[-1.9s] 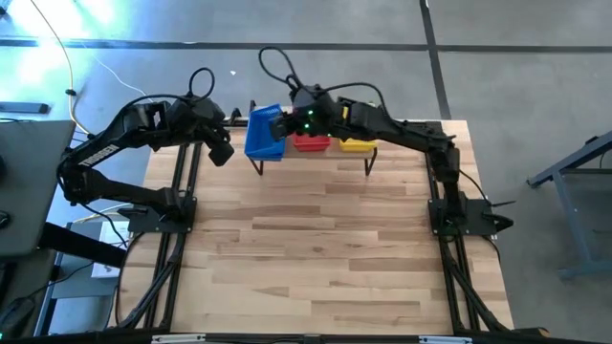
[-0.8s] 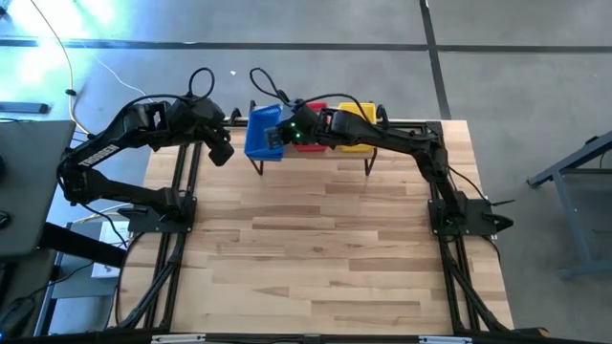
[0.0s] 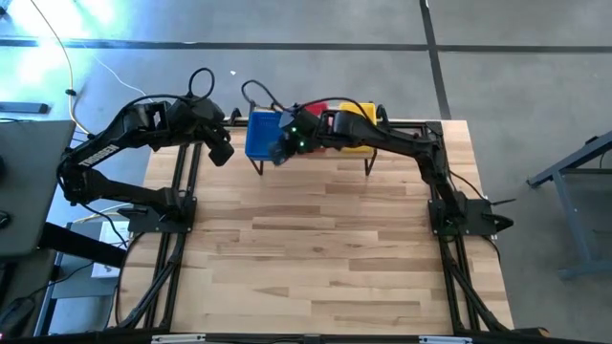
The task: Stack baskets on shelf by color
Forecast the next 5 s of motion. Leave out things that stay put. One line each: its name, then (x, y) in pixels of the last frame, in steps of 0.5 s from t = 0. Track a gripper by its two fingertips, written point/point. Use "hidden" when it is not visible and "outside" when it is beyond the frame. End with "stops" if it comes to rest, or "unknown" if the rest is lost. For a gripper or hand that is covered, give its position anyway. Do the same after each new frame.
robot's right gripper: (279, 144)/(285, 141) (265, 172)/(271, 169) (261, 168)/(267, 166) (263, 152)/(269, 151) (258, 157)/(265, 155) (288, 122)/(295, 118) (299, 130)/(305, 126) (301, 139)/(307, 135) (303, 142)/(310, 139) (300, 130)/(307, 126) (311, 125)/(318, 122)

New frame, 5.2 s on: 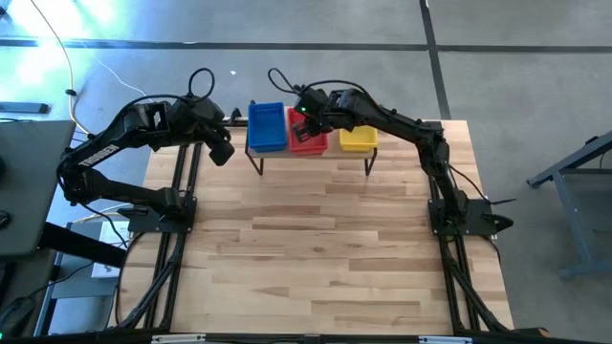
robot's left gripper: (224, 127)/(229, 132) (224, 127)/(229, 132) (224, 127)/(229, 132) (224, 127)/(229, 132) (224, 127)/(229, 132) (224, 127)/(229, 132) (224, 127)/(229, 132) (224, 127)/(229, 132) (224, 127)/(229, 132) (225, 127)/(229, 132) (235, 153)/(238, 158)
robot's right gripper: (313, 126)/(320, 123) (316, 126)/(323, 123) (312, 131)/(319, 128) (314, 130)/(321, 127) (311, 134)/(318, 131) (299, 152)/(305, 147) (298, 156)/(304, 151) (295, 155)/(301, 150) (298, 156)/(304, 151) (298, 152)/(304, 147) (305, 139)/(311, 134)

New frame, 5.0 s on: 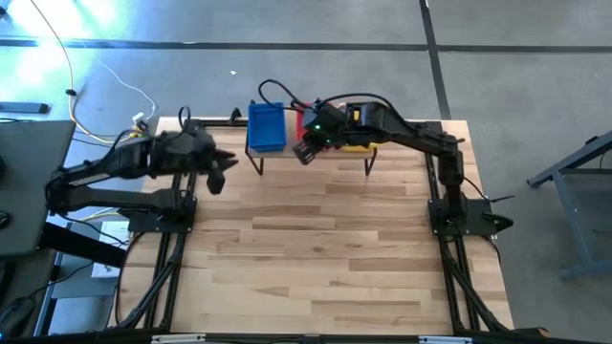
robot's left gripper: (235, 153)/(238, 158) (242, 182)/(243, 187) (247, 193)/(247, 198) stops
robot's right gripper: (305, 139)/(311, 134) (317, 127)/(324, 121) (374, 100)/(382, 94) (425, 111)/(433, 107) (395, 157)/(399, 152) (384, 192)/(384, 186) (383, 200)/(383, 194) stops

